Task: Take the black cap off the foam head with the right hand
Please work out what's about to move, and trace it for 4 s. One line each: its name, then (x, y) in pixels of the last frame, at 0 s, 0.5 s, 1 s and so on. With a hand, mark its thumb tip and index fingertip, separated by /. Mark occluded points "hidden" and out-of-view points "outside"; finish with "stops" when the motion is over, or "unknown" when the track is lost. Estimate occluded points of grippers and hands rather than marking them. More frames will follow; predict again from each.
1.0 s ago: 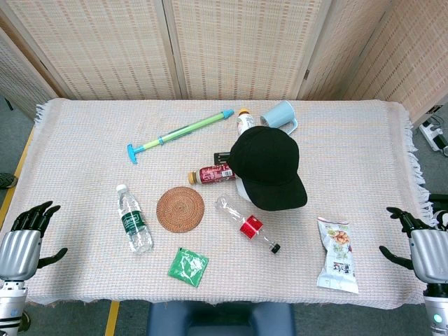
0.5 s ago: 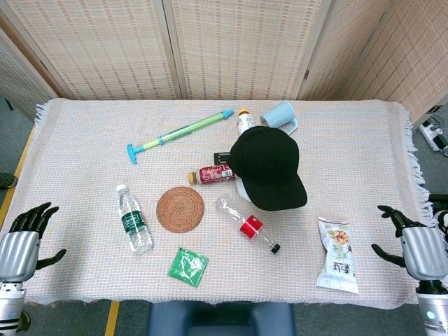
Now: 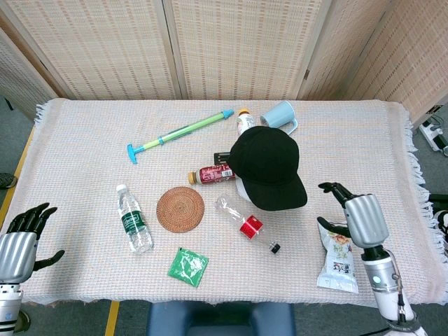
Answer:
black baseball cap: (268, 167) (268, 167) (266, 166) (267, 155) (270, 135) (293, 117) (326, 132) (330, 169) (324, 174)
left robot hand: (64, 252)/(57, 208) (60, 253)/(53, 209) (60, 253)/(53, 211) (61, 253)/(54, 210) (64, 251)/(57, 209) (66, 251)/(60, 209) (71, 250)/(67, 208) (73, 252)/(69, 210) (70, 254)/(66, 211)
right robot hand: (318, 218)/(319, 186) (290, 208)/(290, 187) (288, 205)/(288, 192) (293, 189)/(295, 186) (296, 162)/(299, 157) (313, 142)/(318, 136) (343, 155)/(348, 146) (347, 188)/(348, 177) (333, 200)/(333, 181)

